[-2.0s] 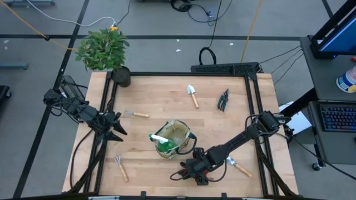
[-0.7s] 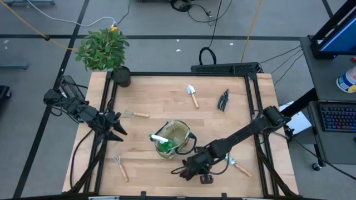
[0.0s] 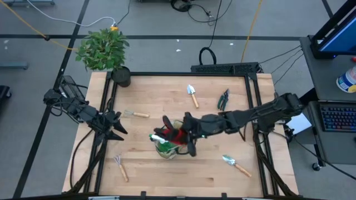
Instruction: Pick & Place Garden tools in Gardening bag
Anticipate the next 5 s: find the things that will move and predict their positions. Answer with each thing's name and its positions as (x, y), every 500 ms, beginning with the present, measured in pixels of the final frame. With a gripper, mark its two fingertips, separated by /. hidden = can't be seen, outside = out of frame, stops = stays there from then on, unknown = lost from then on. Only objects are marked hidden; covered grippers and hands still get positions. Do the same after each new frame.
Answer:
red and black gloves: (170, 132) (161, 130) (164, 128) (164, 127) (167, 128) (171, 130) (174, 132) stops
robot's right gripper: (171, 140)/(171, 137) (162, 135)/(162, 133) (165, 133)/(166, 130) (166, 133)/(167, 128) (166, 135)/(169, 127) (167, 136)/(170, 126) (173, 138)/(176, 127) (180, 124)/(184, 114) (205, 101)/(213, 94) (208, 96)/(215, 88) (211, 92)/(214, 82)

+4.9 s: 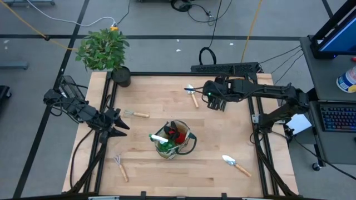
robot's right gripper: (211, 93)/(214, 84) (209, 91)/(211, 81) (210, 89)/(209, 79) (218, 97)/(214, 89) (226, 99)/(220, 93) (223, 103)/(218, 96) (223, 103)/(218, 96) (221, 104)/(216, 97) (220, 105)/(216, 98) (219, 106)/(217, 102) (219, 104)/(218, 103)

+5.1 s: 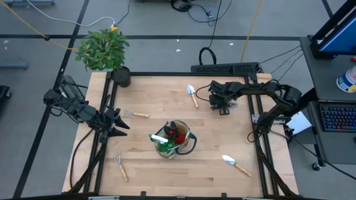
dark green pruning shears: (224, 104) (215, 102) (205, 99) (201, 100) (203, 104) (201, 107) (193, 114) (184, 122) (176, 128) stops
robot's right gripper: (218, 104)/(218, 102) (212, 97)/(212, 96) (201, 93)/(202, 92) (197, 95)/(197, 94) (199, 100)/(198, 99) (198, 103)/(197, 101) (193, 113)/(193, 111) (181, 121)/(180, 119) (175, 123)/(175, 122) stops

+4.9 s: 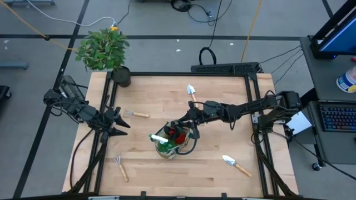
robot's right gripper: (177, 125)/(177, 122) (178, 127)/(178, 121) (178, 125)/(178, 119) (177, 115)/(178, 109) (187, 95)/(191, 91) (192, 96)/(195, 94) (192, 97)/(194, 93) (192, 86)/(193, 80) (197, 84)/(197, 78) (199, 87)/(196, 82) (201, 95)/(197, 91)

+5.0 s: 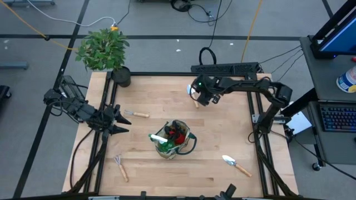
small wooden-handled trowel: (192, 96) (192, 96) (192, 96) (192, 96) (192, 96) (192, 96) (192, 97) (192, 95) (190, 89) (187, 83) (184, 91)
robot's left gripper: (132, 125)/(129, 131) (132, 124)/(129, 131) (132, 124)/(129, 131) (132, 124)/(129, 131) (132, 124)/(129, 131) (132, 124)/(129, 131) (132, 124)/(129, 131) (131, 122)/(128, 129) (130, 118)/(125, 125) (133, 118)/(128, 125) (141, 111)/(138, 116)
robot's right gripper: (201, 95)/(197, 91) (197, 98)/(195, 93) (193, 97)/(195, 92) (194, 100)/(197, 96) (194, 102)/(198, 98) (194, 104)/(198, 101) (198, 105)/(199, 103) (199, 100)/(200, 99) (203, 87)/(205, 86) (196, 89)/(197, 87) (193, 90)/(194, 88)

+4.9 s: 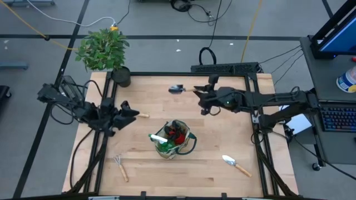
small wooden-handled trowel: (184, 89) (181, 96) (179, 103) (179, 108) (179, 113) (178, 112) (178, 112) (176, 114) (172, 118) (167, 119) (165, 117)
robot's left gripper: (139, 113)/(136, 118) (146, 109)/(144, 114) (158, 108)/(159, 115) (172, 107)/(174, 114) (178, 108)/(181, 114) (181, 109)/(184, 115) (184, 108)/(186, 113) (185, 112)/(186, 114) (179, 117)/(180, 119) (178, 113)/(179, 115) (175, 106)/(176, 108)
robot's right gripper: (194, 90)/(194, 88) (193, 91)/(193, 89) (187, 95)/(186, 95) (185, 101)/(184, 101) (185, 106)/(184, 105) (184, 105)/(183, 105) (184, 106)/(183, 106) (183, 107)/(182, 107) (188, 101)/(186, 98) (194, 93)/(196, 88) (184, 98)/(187, 92)

